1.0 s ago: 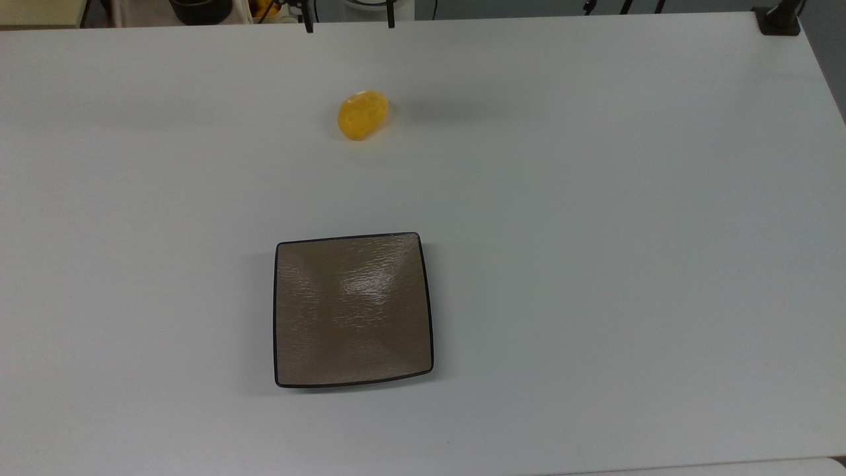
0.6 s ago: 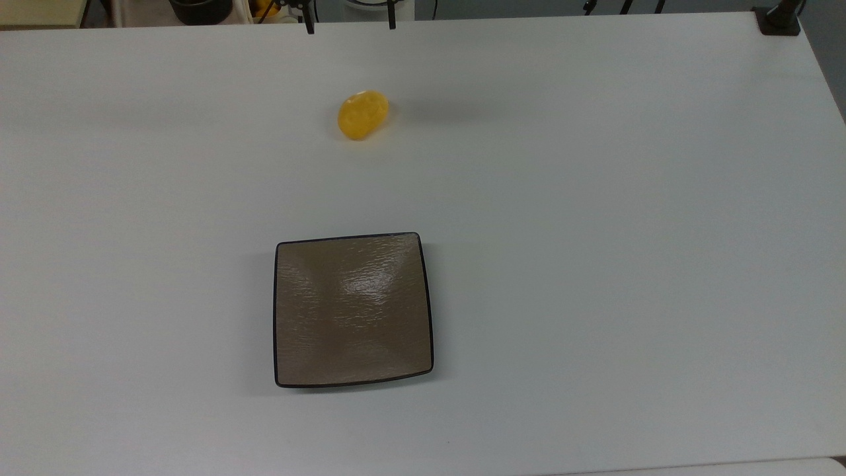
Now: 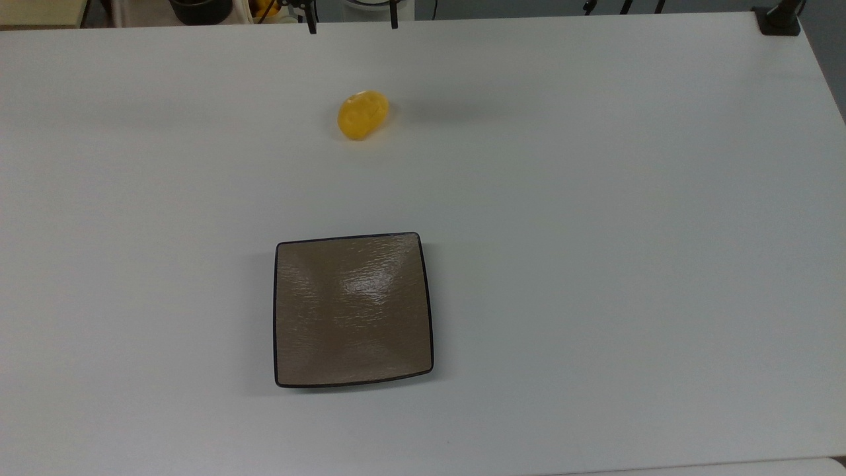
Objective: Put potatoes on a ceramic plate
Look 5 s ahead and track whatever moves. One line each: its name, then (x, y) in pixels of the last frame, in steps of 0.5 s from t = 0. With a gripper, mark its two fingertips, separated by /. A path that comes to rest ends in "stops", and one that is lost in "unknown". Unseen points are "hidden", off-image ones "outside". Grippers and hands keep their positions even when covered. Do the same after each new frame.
yellow potato: (364, 115) (364, 115) (364, 115) (364, 115) (364, 115) (364, 115) (364, 115) (362, 115) (357, 113) (351, 109) (339, 86)
gripper: (316, 29)/(390, 24) (312, 30)/(385, 25) (323, 25)/(391, 20) (336, 32)/(398, 33) (336, 45)/(394, 51) (338, 72)/(392, 82) (335, 96)/(386, 106) (336, 109)/(385, 119) (341, 117)/(373, 123) (338, 120)/(371, 126) (321, 89)/(360, 96)

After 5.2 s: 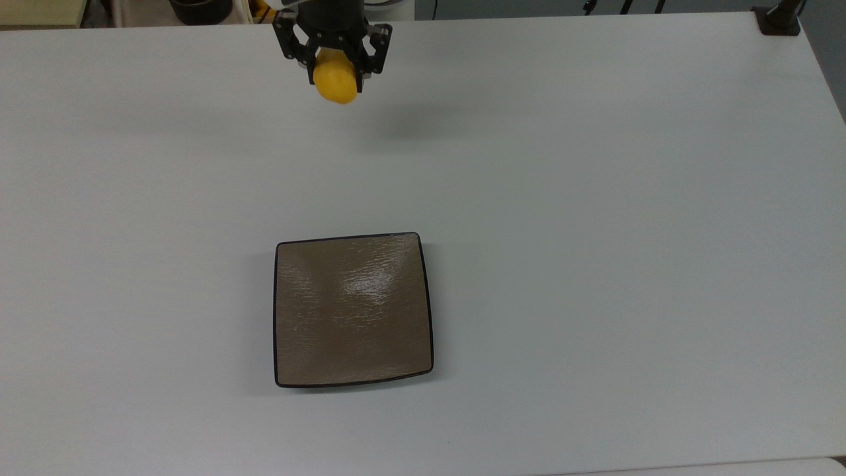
yellow potato: (334, 75) (335, 66) (315, 135) (304, 224) (314, 282) (343, 309) (351, 318) stops
gripper: (316, 81)/(357, 88) (315, 75)/(360, 79) (295, 142)/(342, 145) (283, 238)/(329, 240) (293, 296)/(338, 296) (327, 322)/(370, 320) (323, 321)/(387, 317) (323, 265)/(392, 260) (306, 106)/(381, 101) (308, 8)/(384, 6) (338, 12)/(412, 8)

